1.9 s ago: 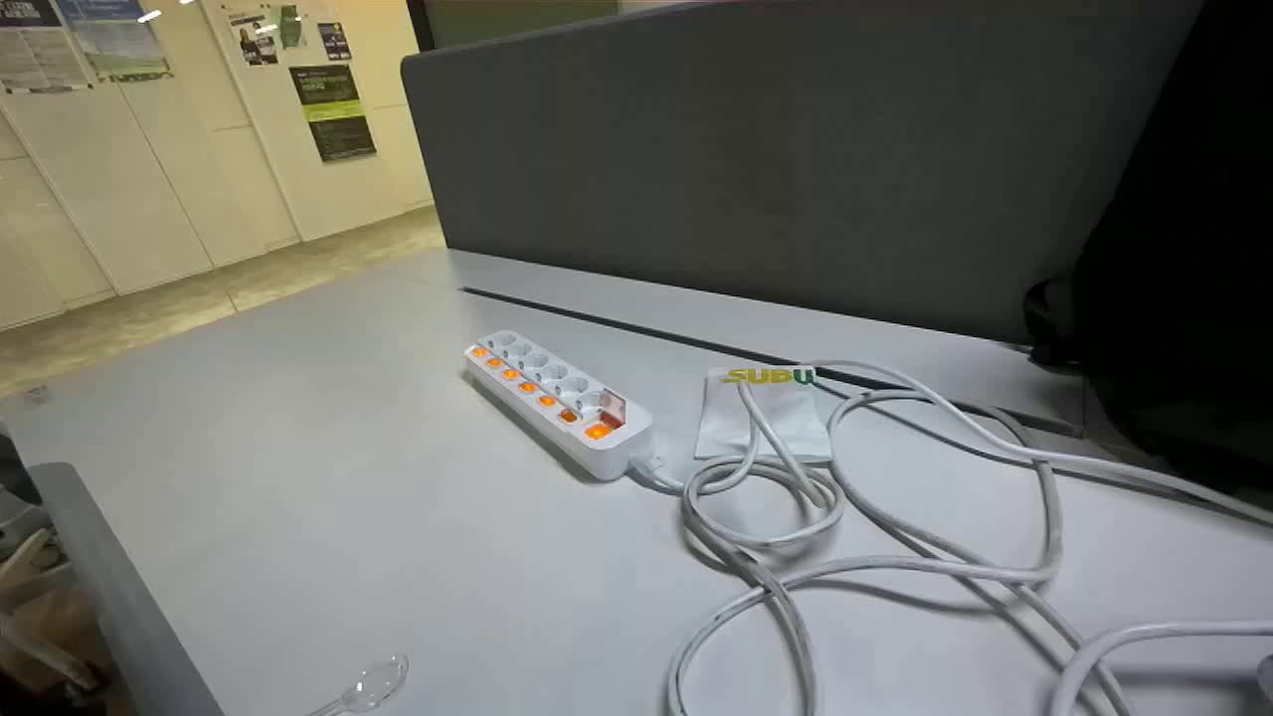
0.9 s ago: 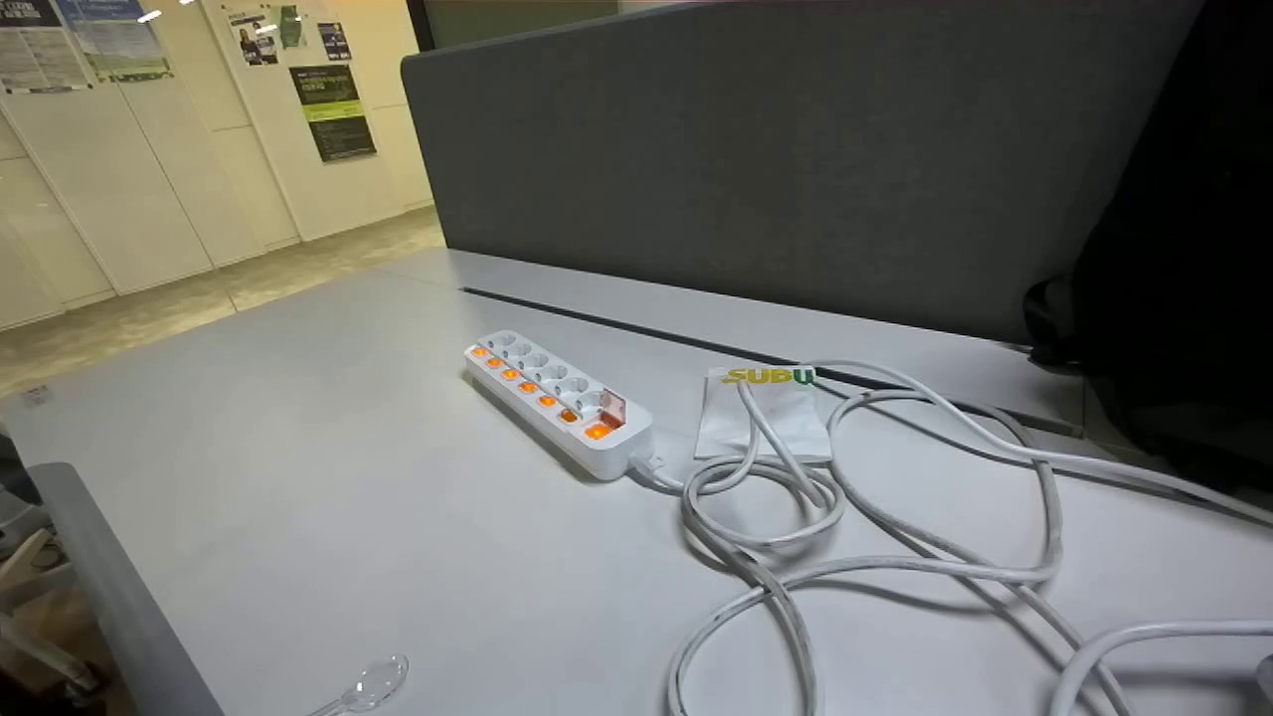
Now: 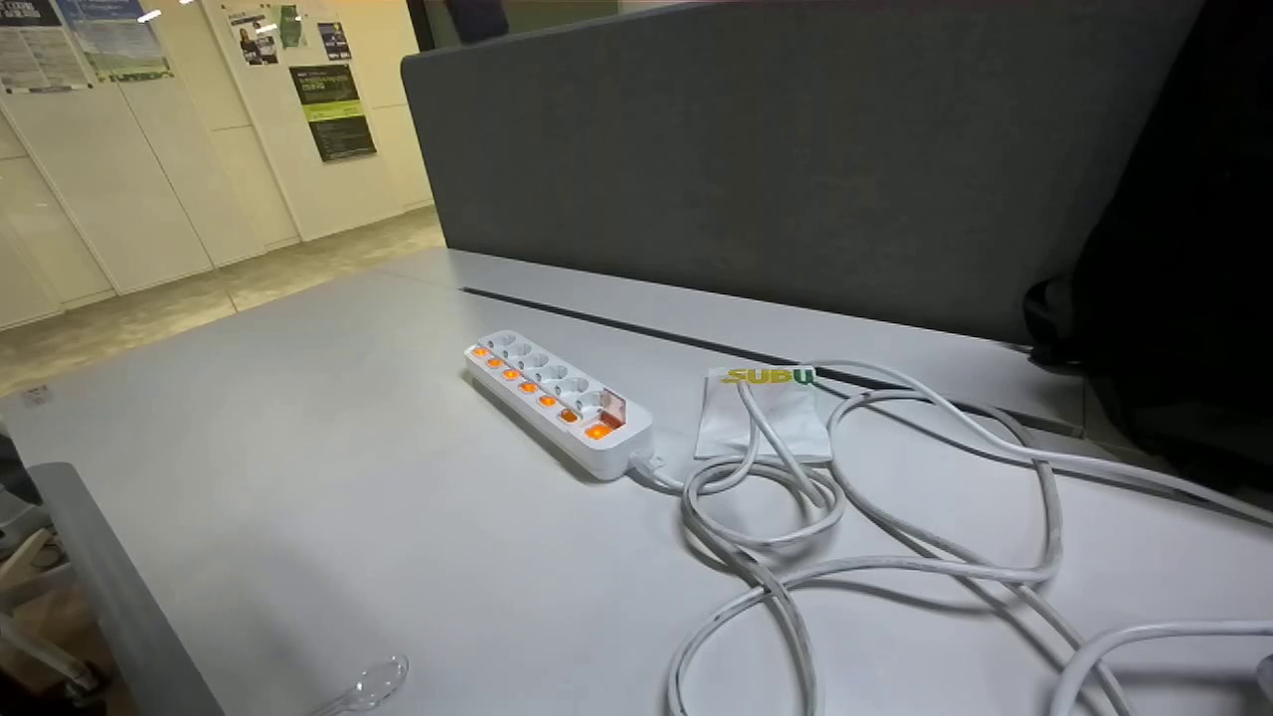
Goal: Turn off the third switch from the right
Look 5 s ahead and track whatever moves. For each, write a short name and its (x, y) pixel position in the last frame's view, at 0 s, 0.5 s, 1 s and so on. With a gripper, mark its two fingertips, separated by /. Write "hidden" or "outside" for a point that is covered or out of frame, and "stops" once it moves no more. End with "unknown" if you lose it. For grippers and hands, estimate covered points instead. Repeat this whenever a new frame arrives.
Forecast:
gripper: outside/(490, 35) (568, 198)/(541, 198) (534, 279)/(534, 279) (536, 320)/(535, 320) (540, 322)/(539, 322) (544, 377)/(543, 377) (552, 386)/(552, 386) stops

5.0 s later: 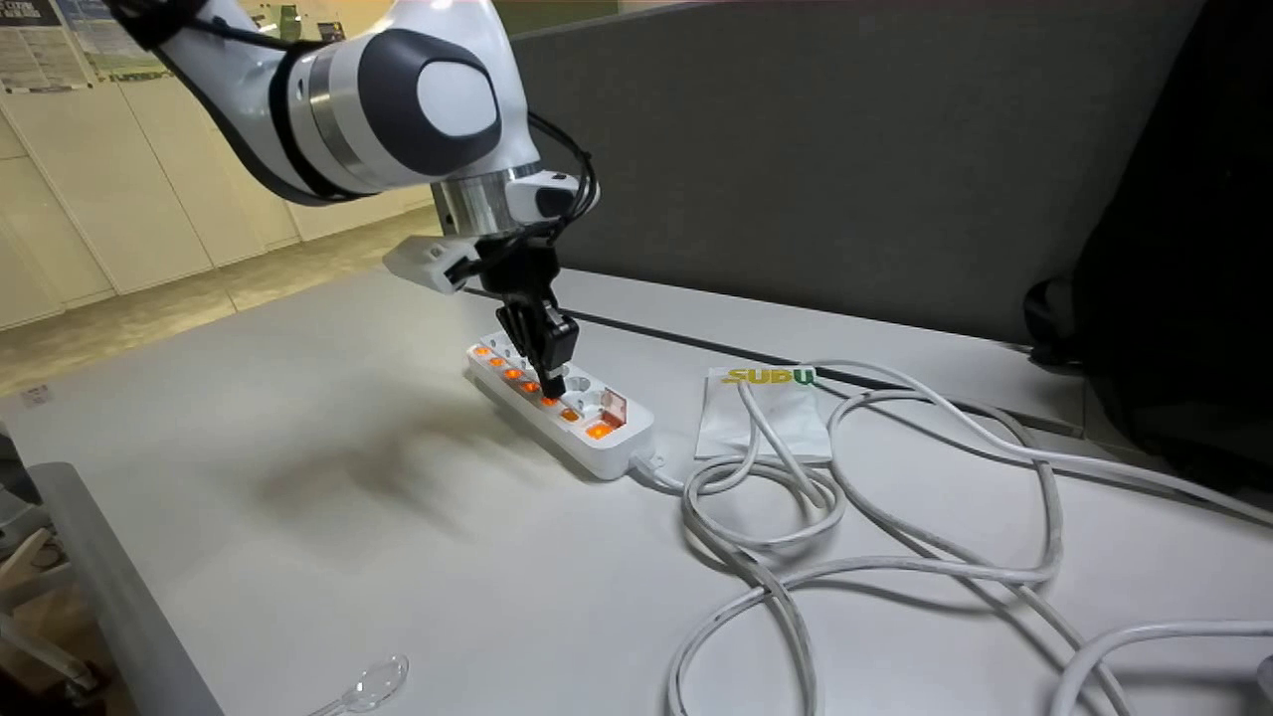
gripper: (557, 395)/(556, 394) (555, 395)/(555, 395) (555, 396)/(555, 395) (553, 397)/(553, 396) (553, 396)/(553, 396) (551, 399)/(551, 399) (541, 408)/(541, 407) (539, 408)/(539, 408) (528, 400)/(528, 400) (536, 402)/(536, 402) (539, 412)/(539, 412)

